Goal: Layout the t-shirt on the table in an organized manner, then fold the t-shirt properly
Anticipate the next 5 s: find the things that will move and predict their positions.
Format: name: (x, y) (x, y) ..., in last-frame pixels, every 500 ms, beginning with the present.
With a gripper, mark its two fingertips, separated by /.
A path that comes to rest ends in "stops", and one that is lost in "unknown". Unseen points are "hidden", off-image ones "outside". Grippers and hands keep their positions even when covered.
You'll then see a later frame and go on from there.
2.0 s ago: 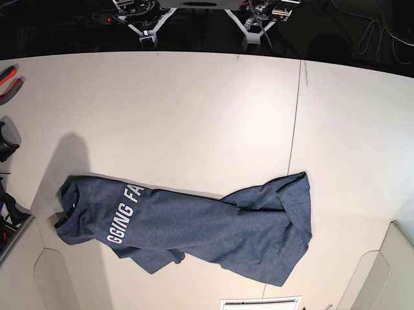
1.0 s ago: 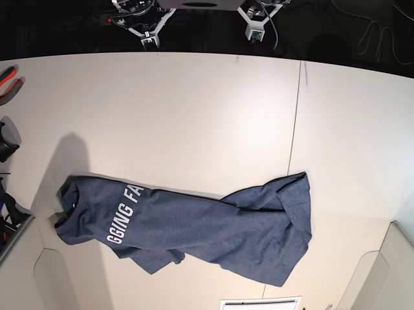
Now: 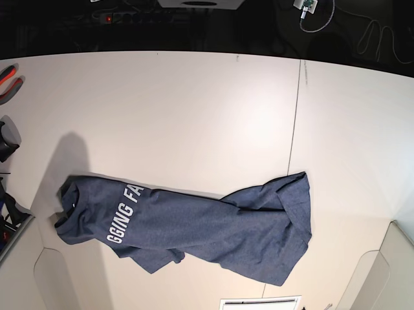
blue t-shirt: (195, 225) (195, 225) (195, 225) (195, 225) (195, 225) (195, 225) (196, 225) (199, 224) (202, 223) (203, 221) (201, 213)
robot's left gripper: outside (307, 19)/(306, 19) (326, 99)/(325, 99) (297, 162)/(296, 162) (276, 209)/(268, 206) (287, 210)/(277, 209) (291, 200)/(278, 199) (314, 201)/(312, 201) (337, 207)/(336, 207) (343, 185)/(342, 185) (327, 172)/(326, 172)
robot's right gripper: outside (78, 7)/(78, 7) (58, 93)/(58, 93) (52, 150)/(52, 150) (84, 162)/(68, 164) (133, 209)/(117, 215) (151, 209)/(137, 213) (140, 204)/(126, 208) (136, 195)/(122, 200) (137, 189)/(123, 193) (133, 175)/(120, 179)

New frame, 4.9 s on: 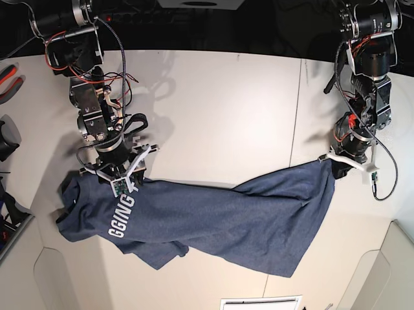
blue t-shirt: (202, 216) (194, 204) (195, 202) (197, 200) (197, 199) (196, 194) (194, 181) (192, 168) (191, 161) stops
robot's left gripper: (330, 173)/(328, 173) (343, 192)/(342, 192) (347, 197)/(339, 197) (345, 204)/(338, 205) (302, 231)/(294, 230) (275, 224)/(268, 222) (271, 178)/(264, 175) (252, 153)/(245, 149) (292, 202)/(283, 199) (315, 222)/(308, 222) (308, 224)/(297, 225)
robot's right gripper: (136, 179)/(123, 184) (131, 179)/(117, 184) (131, 197)/(116, 203) (137, 199)/(122, 203) (153, 219)/(139, 222) (161, 207)/(148, 211) (161, 181)/(148, 184) (148, 171)/(136, 175) (148, 188)/(134, 192) (167, 190)/(153, 194) (177, 190)/(163, 194)

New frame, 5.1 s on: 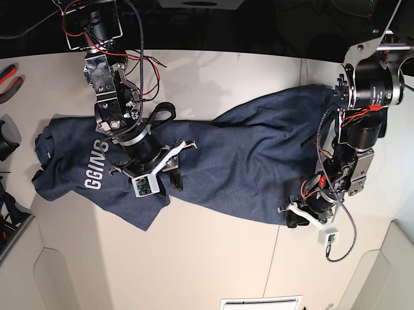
blue t-shirt: (191, 161) (191, 161) (191, 161) (191, 164) (191, 170) (192, 173) (181, 165) (169, 152) (158, 138) stops
robot's left gripper: (302, 224)/(290, 225) (302, 221)/(289, 221) (299, 213)/(288, 214) (292, 218)/(289, 219) (278, 247)/(277, 247) (279, 246)/(277, 246) (275, 202)/(274, 201) (255, 108)/(254, 107) (265, 80)/(265, 79) (265, 88)/(264, 87) (265, 89)/(264, 88)
robot's right gripper: (177, 190)/(164, 194) (177, 188)/(164, 192) (177, 188)/(164, 192) (177, 187)/(164, 192) (177, 188)/(163, 192) (139, 236)/(124, 238) (73, 231)/(59, 228) (73, 230)/(59, 228) (106, 226)/(92, 226) (128, 225)/(123, 226) (130, 205)/(110, 209)

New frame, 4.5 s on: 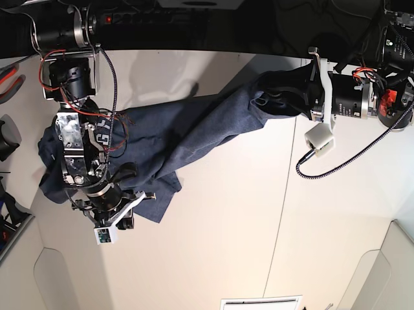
blue t-shirt: (157, 139) (157, 139) (157, 139) (170, 142) (183, 144) (196, 147) (212, 182) (221, 211) (219, 266) (214, 256) (209, 208)
robot's left gripper: (265, 88)/(264, 87) (265, 89)/(264, 88) (265, 89)/(264, 88) (265, 89)/(264, 88) (265, 90)/(264, 88) (307, 176)/(305, 175) (348, 231)/(347, 231) (331, 257)/(329, 256) outside (341, 238)/(340, 238) (349, 189)/(348, 190)
robot's right gripper: (128, 225)/(123, 226) (130, 205)/(110, 209) (75, 206)/(56, 209) (54, 205)/(37, 203) (54, 204)/(53, 204) (59, 246)/(58, 245) (51, 270)/(50, 270) (76, 287)/(75, 287) outside (116, 268)/(114, 268) (97, 174)/(92, 175)

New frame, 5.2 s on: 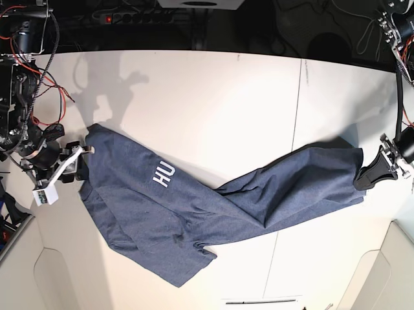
robot's left gripper: (359, 183)/(358, 185) (367, 188)/(365, 193) (367, 188)/(365, 193) (367, 188)/(365, 193) (367, 188)/(365, 193) (383, 198)/(381, 203) (384, 190)/(378, 195) (367, 203)/(361, 207) (365, 205)/(358, 210) (366, 206)/(359, 211) (344, 210)/(334, 211)
robot's right gripper: (84, 179)/(72, 181) (78, 230)/(63, 230) (109, 218)/(96, 215) (111, 207)/(98, 204) (113, 211)/(113, 210) (117, 236)/(116, 236) (124, 248)/(123, 248) (128, 244)/(127, 244) (127, 241)/(126, 241) stops

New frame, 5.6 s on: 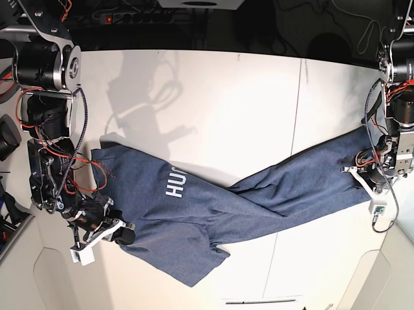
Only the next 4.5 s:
blue t-shirt: (224, 203) (223, 203) (223, 203) (222, 203) (215, 212) (212, 213) (212, 212) (212, 212) (212, 240) (209, 242)
robot's left gripper: (366, 188)/(355, 187) (381, 194)/(368, 196) (375, 192)/(363, 194) (363, 185)/(361, 185) (370, 227)/(368, 227) (362, 228)/(358, 228) (364, 227)/(360, 227) (363, 226)/(362, 226) (370, 272)/(369, 272) (377, 280)/(376, 281)
robot's right gripper: (127, 242)/(127, 242) (127, 242)/(126, 242) (127, 241)/(126, 241) (126, 240)/(126, 240) (123, 244)/(122, 244) (118, 246)/(117, 246) (118, 245)/(117, 245) (118, 245)/(117, 245) (110, 291)/(110, 291) outside

